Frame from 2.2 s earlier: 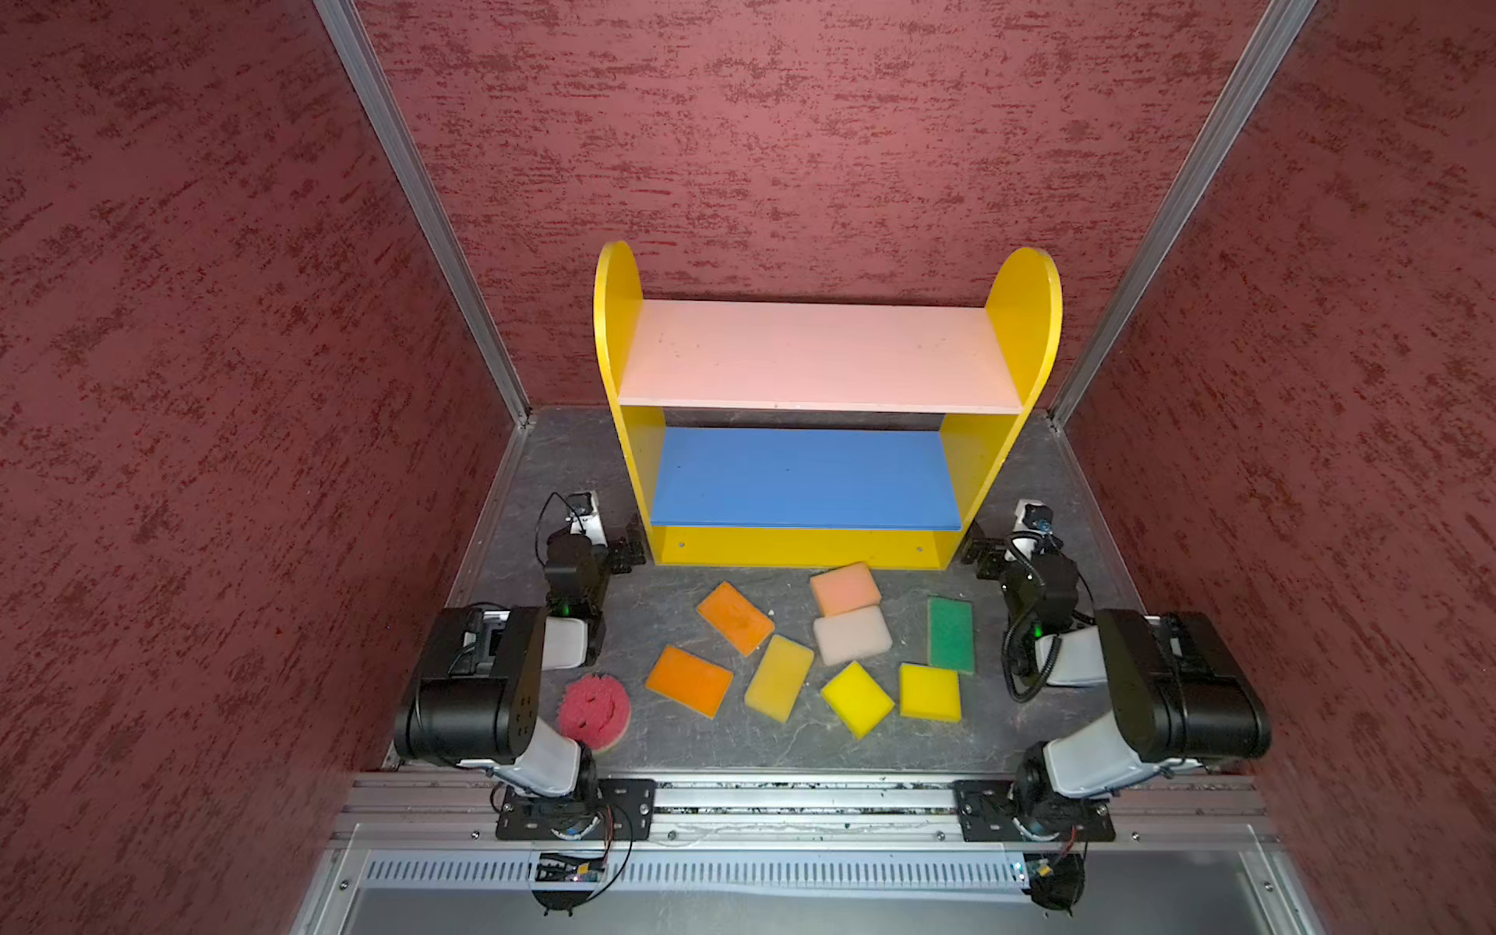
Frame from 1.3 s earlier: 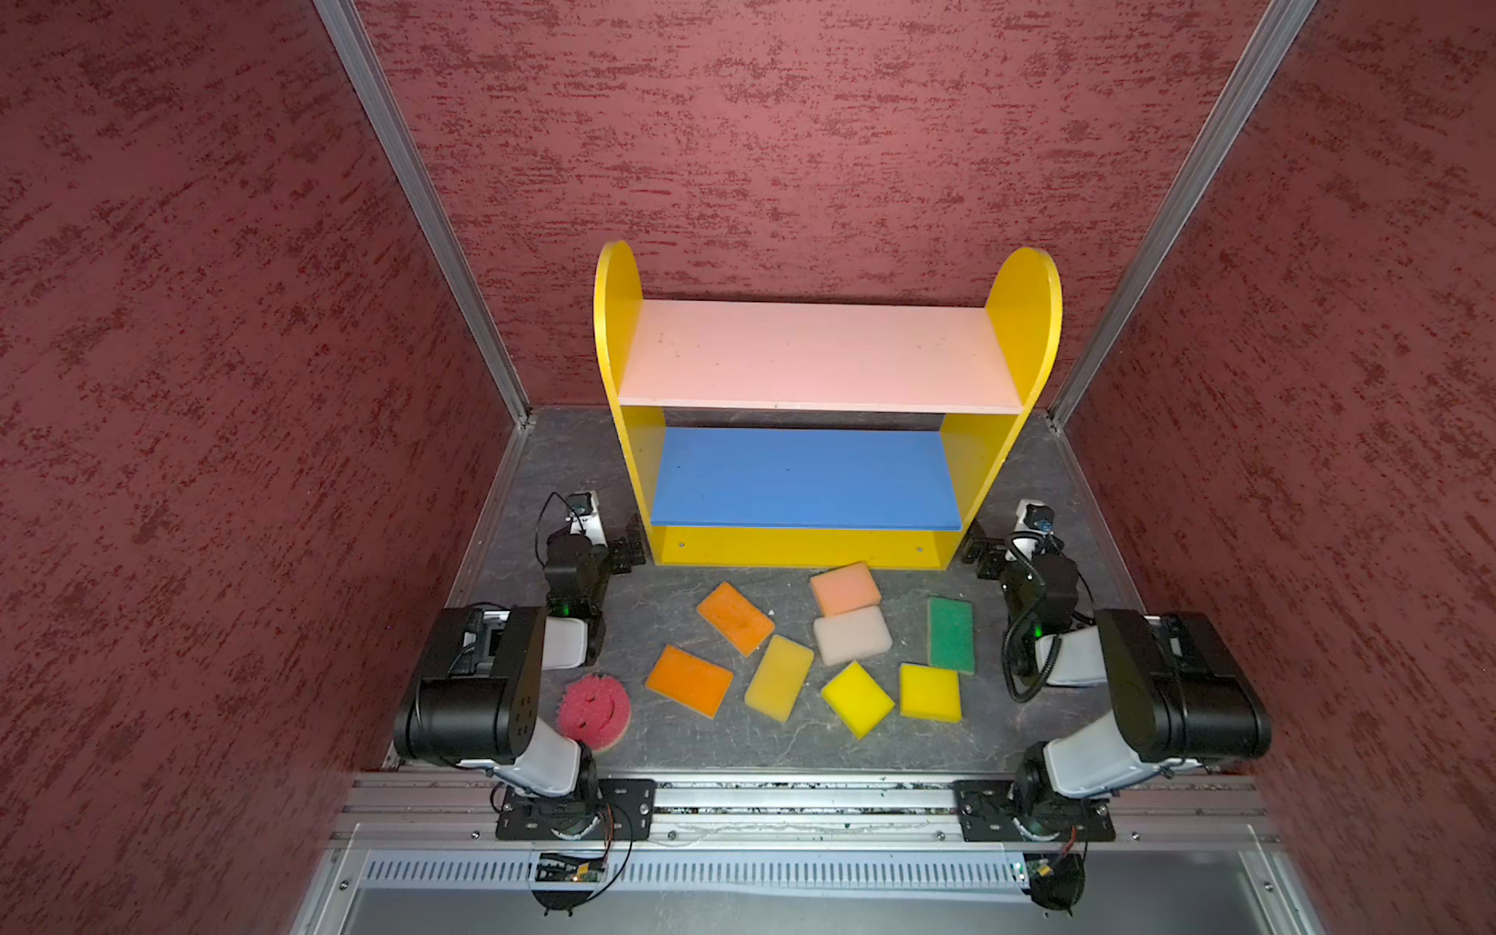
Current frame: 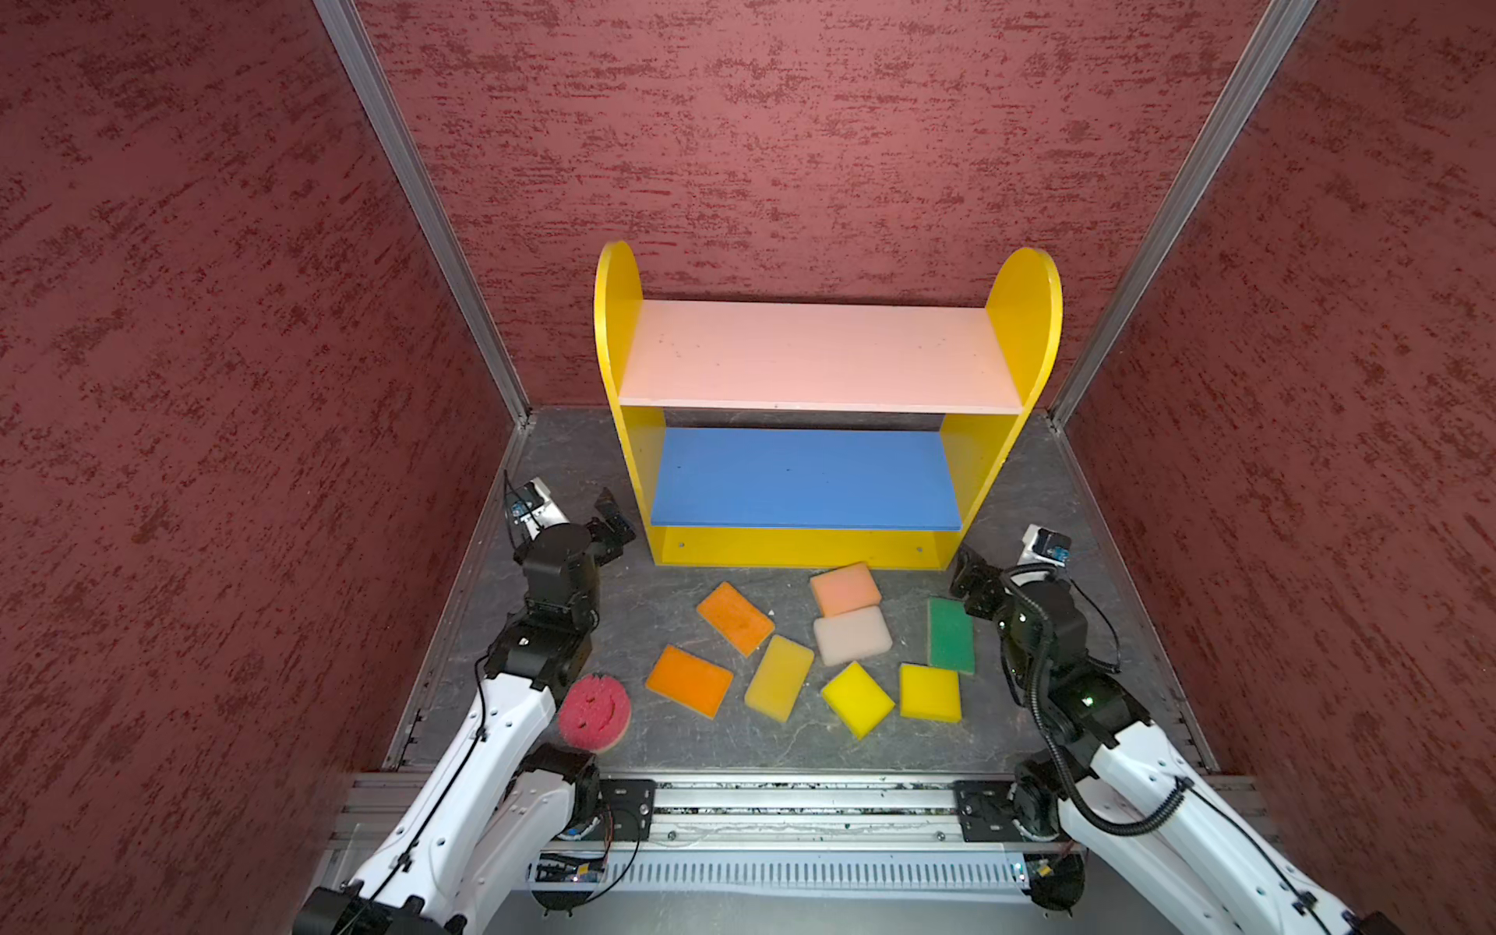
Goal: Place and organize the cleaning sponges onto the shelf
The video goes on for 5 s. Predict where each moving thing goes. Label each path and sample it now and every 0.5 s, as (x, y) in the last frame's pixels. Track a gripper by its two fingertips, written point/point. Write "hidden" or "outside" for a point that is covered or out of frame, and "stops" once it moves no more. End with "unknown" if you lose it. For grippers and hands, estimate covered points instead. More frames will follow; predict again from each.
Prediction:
robot's left gripper: (552, 523)/(609, 492) (607, 574)/(644, 554) (695, 649)/(730, 642) (724, 646)/(760, 642) (734, 625)/(769, 619) (749, 613)/(784, 607) (776, 583)/(809, 579) (784, 577)/(816, 575) (786, 573)/(819, 572) (760, 569)/(790, 567) (717, 605)/(738, 600)
robot's right gripper: (960, 548)/(1012, 563) (910, 604)/(942, 611) (855, 665)/(879, 663) (850, 666)/(871, 666) (844, 649)/(866, 652) (856, 639)/(880, 643) (872, 631)/(893, 638) (873, 633)/(894, 643) (869, 632)/(892, 640) (855, 641)/(879, 642) (794, 604)/(805, 601)

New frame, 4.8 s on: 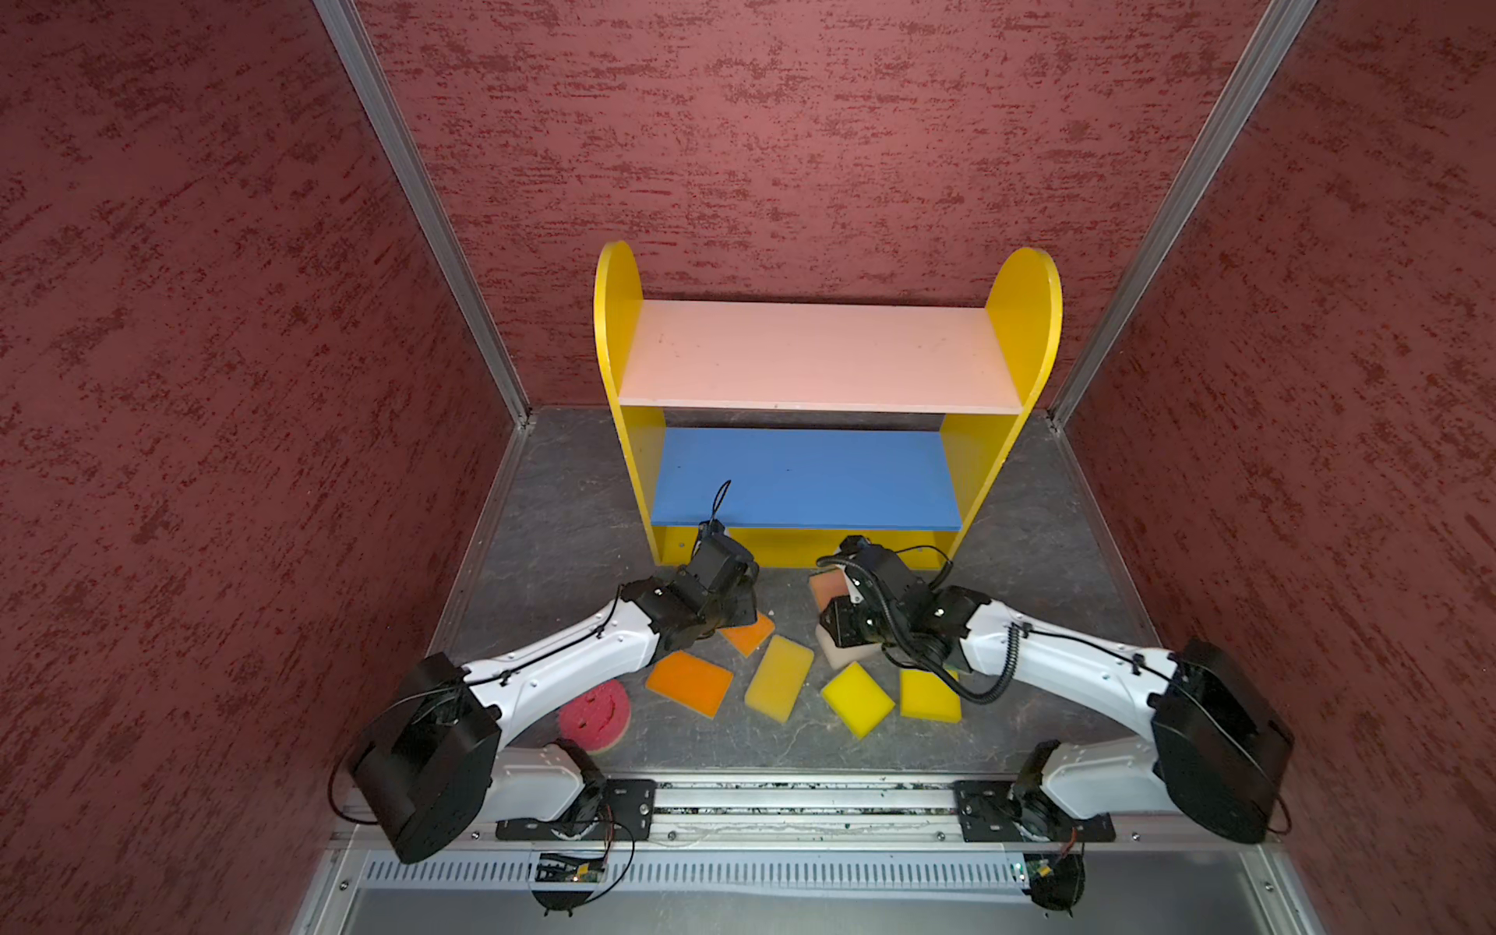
robot's left gripper: (732, 598)/(753, 595) (702, 623)/(723, 616) (694, 631)/(713, 622) (704, 628)/(720, 619) (699, 619)/(726, 604) (684, 615)/(714, 598) (681, 617)/(712, 599) (681, 621)/(712, 603) (660, 623)/(690, 606) (564, 616)/(597, 586) (496, 636)/(551, 584)
robot's right gripper: (819, 621)/(833, 619) (768, 604)/(779, 599) (750, 613)/(762, 607) (749, 609)/(752, 607) (748, 609)/(748, 609) (744, 597)/(744, 597) (745, 601)/(745, 601) (742, 612)/(744, 612) (729, 618)/(745, 611) (648, 631)/(666, 614) (609, 677)/(628, 651)

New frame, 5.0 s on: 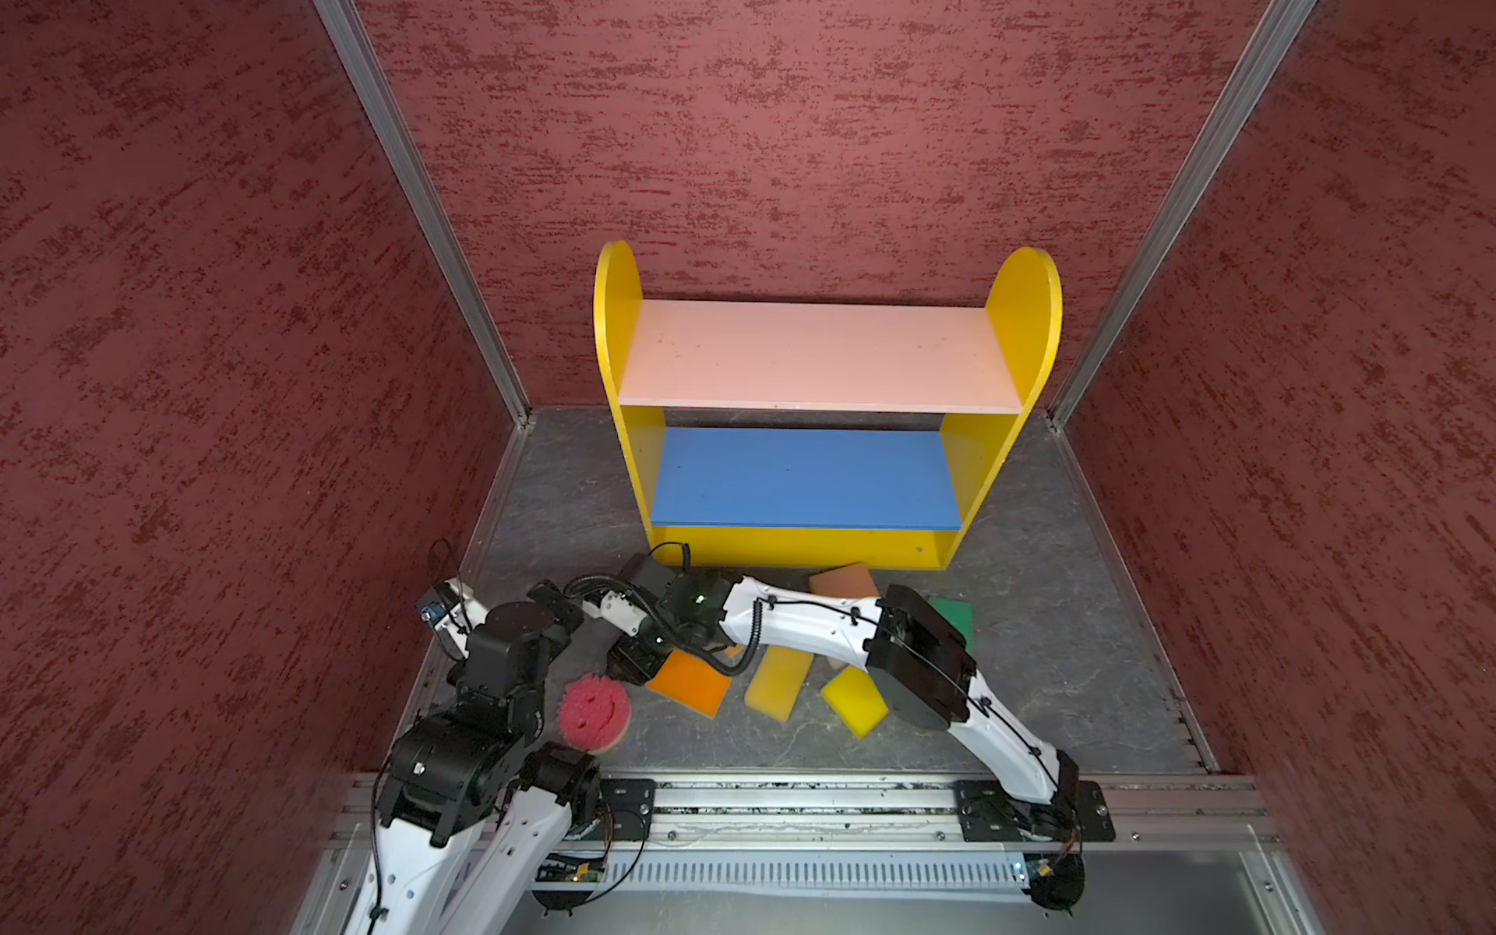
round pink smiley sponge: (594, 711) (594, 711) (591, 713) (591, 713) (593, 711) (595, 707) (622, 654) (642, 611) (686, 592) (711, 577) (720, 566)
robot's left gripper: (496, 636)/(551, 584) (490, 646)/(548, 594) (491, 647)/(549, 595) (486, 647)/(543, 596) (471, 638)/(526, 586) (470, 638)/(524, 585) (471, 637)/(525, 585) (494, 640)/(545, 592) (602, 608)/(632, 585) (651, 607)/(657, 602) (677, 598)/(687, 591)
robot's right gripper: (609, 677)/(628, 651) (612, 693)/(626, 670) (610, 695)/(626, 670) (607, 699)/(622, 674) (604, 702)/(619, 678) (611, 684)/(614, 680) (643, 632)/(646, 631) (658, 587)/(659, 586) (716, 581)/(718, 581) (736, 574)/(737, 574) (745, 569)/(746, 570)

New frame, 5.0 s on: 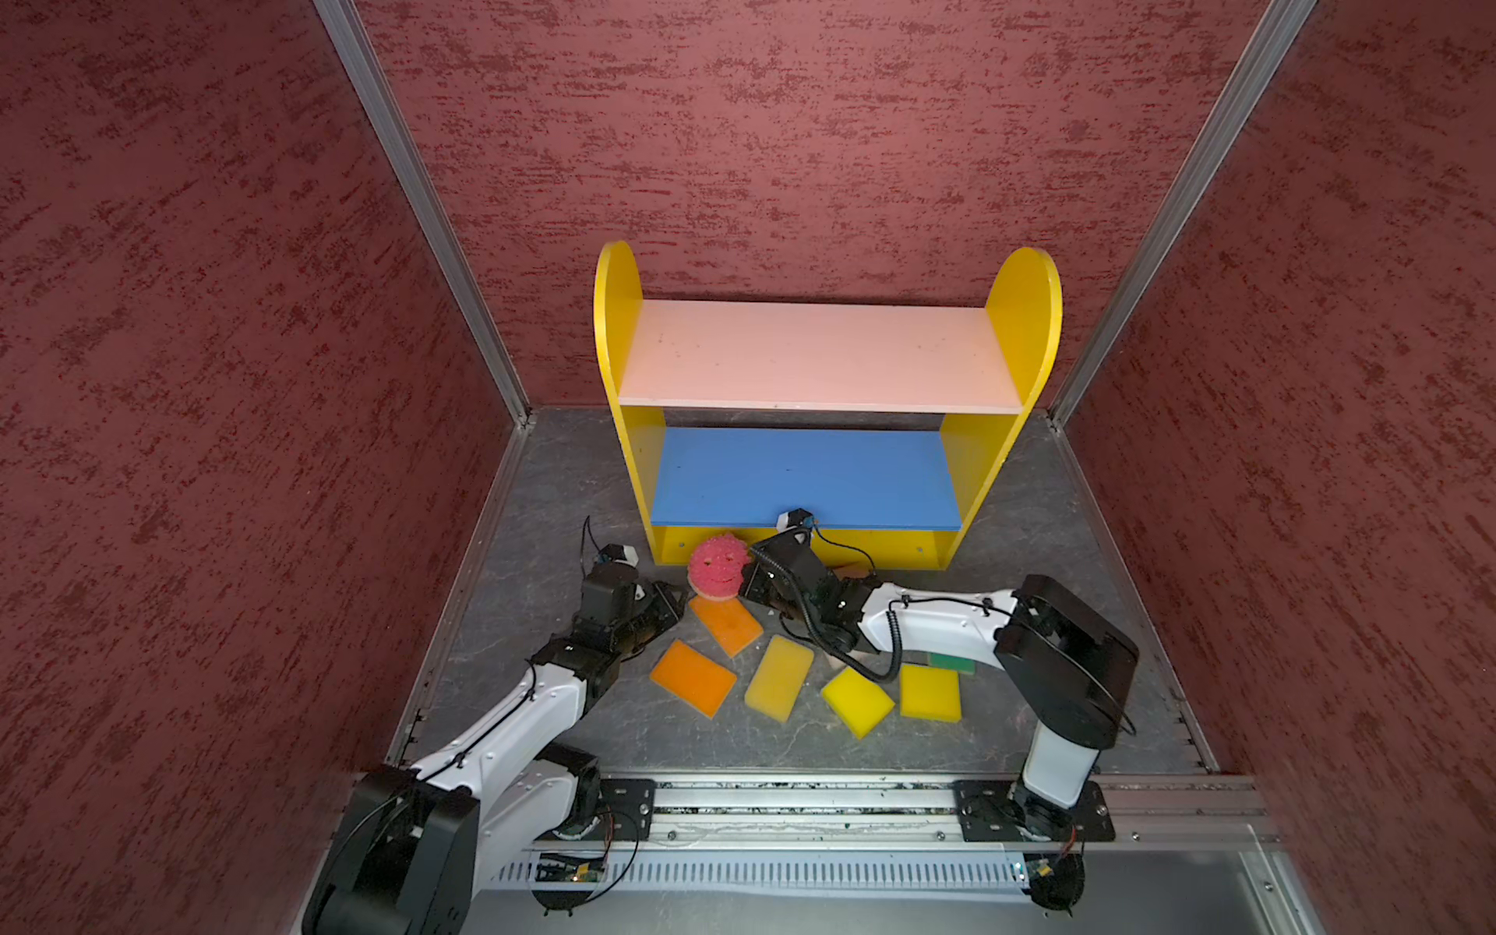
robot's left gripper: (677, 598)/(687, 591) (690, 592)/(700, 586) (700, 594)/(712, 588) (714, 596)/(725, 590) (712, 593)/(723, 587) (711, 595)/(719, 590) (710, 602)/(717, 599) (714, 602)/(721, 599) (713, 608)/(722, 604) (700, 592)/(709, 588) (705, 592)/(708, 592)

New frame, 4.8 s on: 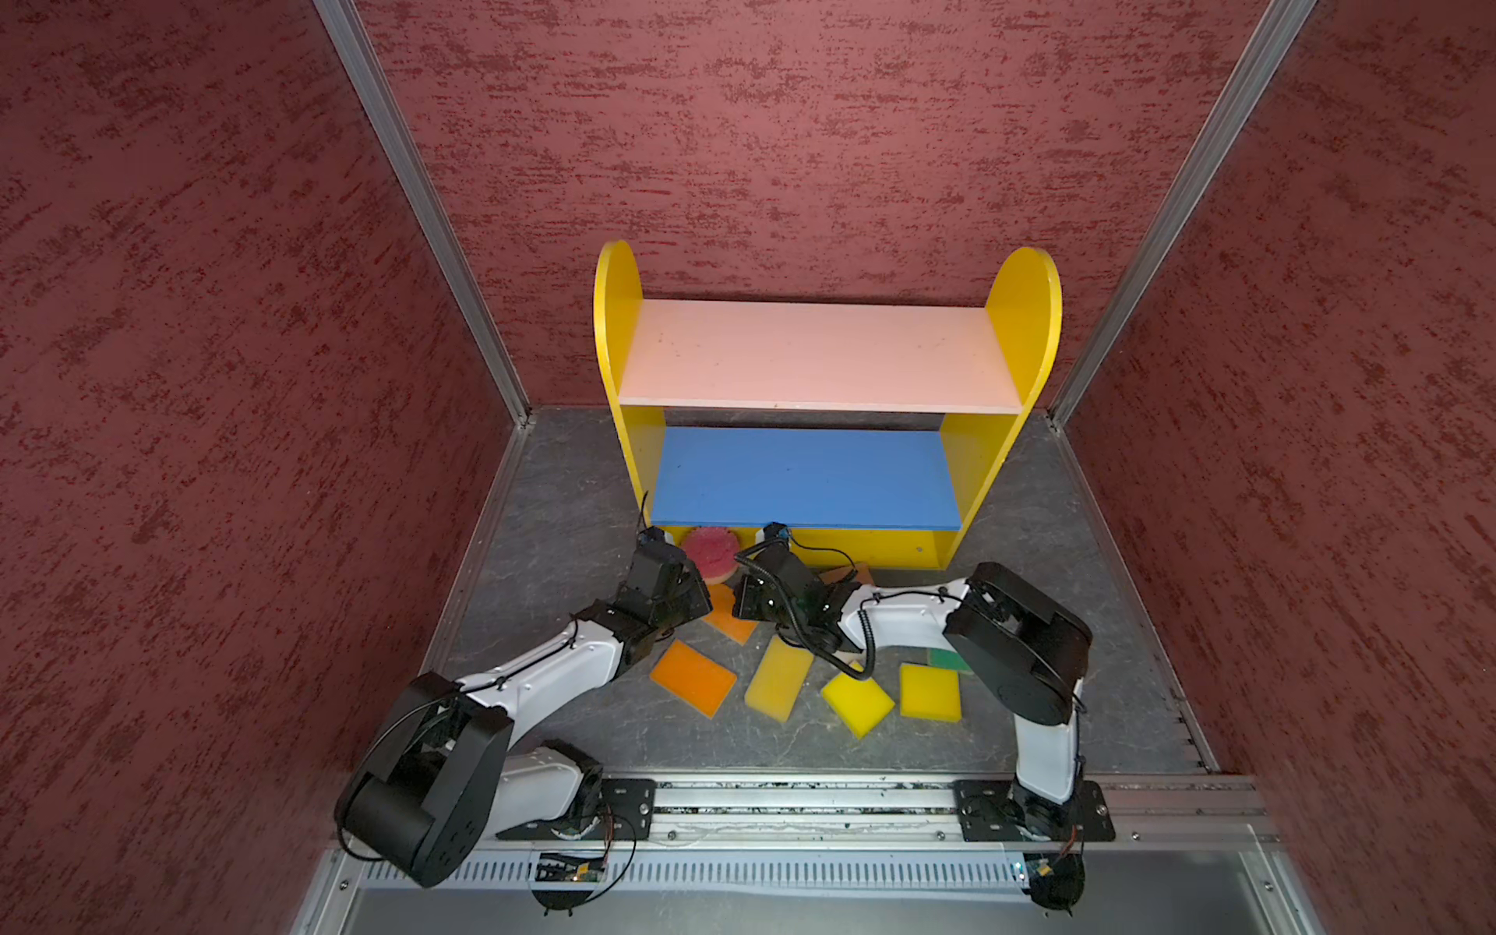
round pink smiley sponge: (711, 554) (713, 549) (713, 547) (711, 540) (711, 540) (711, 538) (714, 531) stops
robot's left gripper: (701, 590)/(705, 588) (708, 580)/(710, 579) (702, 578)/(705, 577) (704, 570)/(706, 570) (710, 557)/(712, 556) (651, 589)/(654, 587) (634, 598)/(638, 595) (635, 604)/(639, 601) (614, 579)/(634, 560) (606, 563)/(614, 551) (618, 541)/(624, 533)
robot's right gripper: (736, 590)/(736, 590) (738, 604)/(738, 604) (739, 613)/(739, 613) (751, 622)/(751, 622) (741, 598)/(741, 598) (712, 590)/(712, 590) (694, 572)/(694, 572) (706, 543)/(706, 543) (738, 563)/(738, 563) (826, 598)/(826, 598) (930, 597)/(930, 597)

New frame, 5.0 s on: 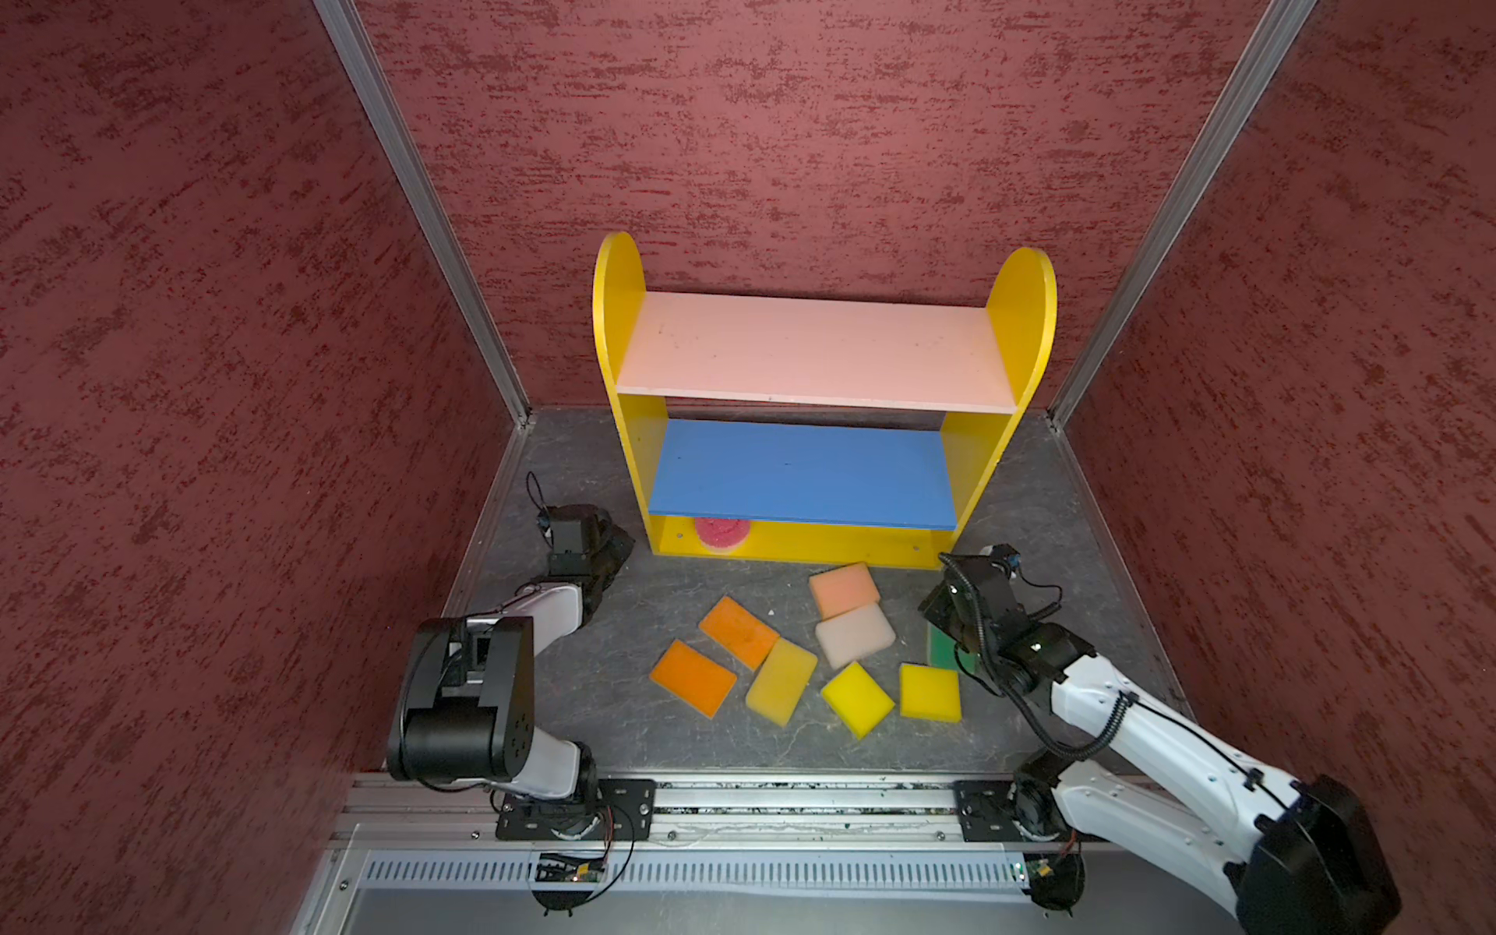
beige rectangular sponge: (853, 633) (853, 633) (853, 633) (850, 613) (823, 603) (802, 601) (783, 594) (769, 567) (762, 550) stops
robot's left gripper: (618, 541)/(624, 533) (629, 570)/(634, 565) (669, 592)/(680, 584) (714, 580)/(730, 572) (746, 576)/(777, 566) (780, 591)/(799, 585) (774, 581)/(777, 579) (750, 548)/(753, 546) (745, 541)/(749, 539) (746, 540)/(751, 538) (734, 548)/(754, 540)
robot's right gripper: (930, 597)/(930, 597) (894, 600)/(900, 602) (870, 619)/(884, 625) (878, 613)/(878, 613) (844, 581)/(844, 581) (817, 581)/(817, 581) (815, 586)/(830, 586) (774, 608)/(790, 608) (753, 593)/(766, 592) (758, 583)/(768, 585) (769, 584)/(771, 584)

